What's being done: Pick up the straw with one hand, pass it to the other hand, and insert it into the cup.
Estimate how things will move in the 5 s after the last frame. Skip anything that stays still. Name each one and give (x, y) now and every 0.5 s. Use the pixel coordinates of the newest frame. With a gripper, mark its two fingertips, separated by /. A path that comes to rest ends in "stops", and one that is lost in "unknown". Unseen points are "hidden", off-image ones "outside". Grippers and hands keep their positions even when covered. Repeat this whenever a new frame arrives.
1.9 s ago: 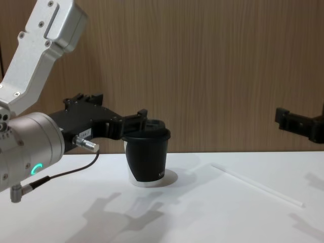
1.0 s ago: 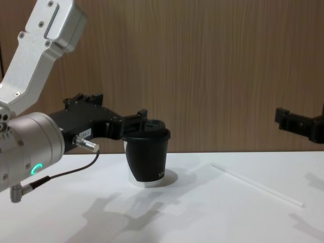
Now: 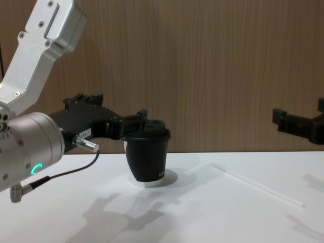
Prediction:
right gripper: (276, 116)/(321, 105) (280, 123)/(320, 109) (284, 129)/(319, 113) (286, 137)/(318, 120) (282, 149)/(314, 132) (275, 162)/(306, 145) (270, 172)/(300, 156) (267, 181)/(298, 167) (268, 191)/(298, 178) (271, 196)/(300, 184) (274, 198)/(303, 186)

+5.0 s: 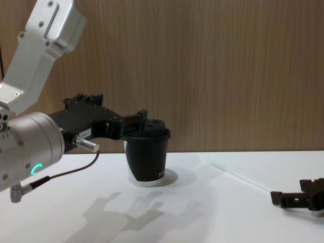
white straw: (258, 185) (258, 185) (258, 185) (260, 182) (260, 182) (261, 179) (265, 162) (264, 120) (255, 74) (246, 44) (237, 36)
right gripper: (274, 198)/(303, 186) (277, 197)/(302, 187) (282, 195)/(297, 189) (291, 193)/(295, 192) (292, 193)/(295, 192) (293, 191)/(296, 190) (300, 176)/(303, 175) (304, 140)/(307, 139) (299, 99)/(303, 98) (291, 74)/(295, 72) (282, 67)/(285, 65)

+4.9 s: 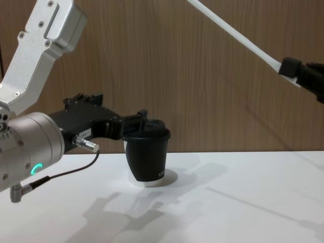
left gripper: (99, 100)/(143, 115) (99, 99)/(143, 115) (102, 88)/(145, 94) (108, 78)/(148, 73) (126, 71)/(160, 51) (143, 63)/(172, 28) (175, 53)/(202, 11) (201, 44)/(231, 0) (209, 42)/(238, 0) (216, 41)/(245, 0) (223, 39)/(252, 0)

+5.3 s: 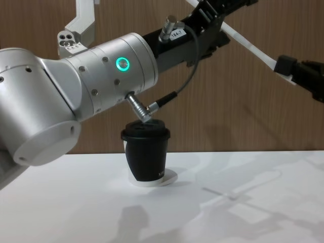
white straw: (234, 34) (234, 34) (241, 36) (241, 36) (241, 36) (241, 36) (229, 36) (209, 35) (184, 32) (155, 32) (138, 36)
left gripper: (225, 38)/(253, 0) (231, 30)/(249, 6) (236, 21)/(239, 17) (236, 22)/(239, 17) (236, 22)/(238, 17) (236, 22)/(238, 17) (224, 20)/(227, 16) (204, 17)/(208, 13) (181, 10)/(185, 7) (155, 9)/(159, 7) (139, 17)/(145, 17)
right gripper: (278, 65)/(281, 63) (278, 65)/(281, 63) (278, 65)/(281, 63) (278, 65)/(281, 63) (273, 65)/(282, 62) (267, 66)/(282, 60) (264, 66)/(285, 60) (263, 67)/(286, 59) stops

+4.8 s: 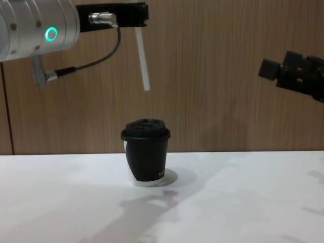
white straw: (139, 33) (136, 40) (134, 47) (133, 54) (137, 62) (141, 66) (142, 72) (139, 126) stops
left gripper: (140, 13)/(145, 12) (138, 25)/(143, 24) (136, 36)/(141, 37) (137, 49)/(142, 50) (141, 61)/(146, 62) (145, 68)/(150, 69) (144, 71)/(153, 72) (134, 70)/(163, 76) (127, 68)/(170, 78) (127, 68)/(170, 78) (131, 68)/(174, 78)
right gripper: (263, 68)/(288, 59) (263, 68)/(288, 59) (263, 68)/(288, 59) (263, 68)/(288, 59) (263, 68)/(288, 59) (263, 68)/(288, 59) (263, 68)/(288, 59) (263, 68)/(288, 59) (263, 68)/(288, 59) (263, 68)/(288, 59) (268, 61)/(295, 54)

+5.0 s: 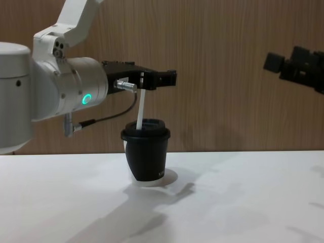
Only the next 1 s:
left gripper: (131, 68)/(174, 78) (126, 73)/(167, 81) (121, 75)/(163, 83)
right gripper: (268, 61)/(295, 54) (275, 48)/(307, 46) (278, 42)/(312, 44)

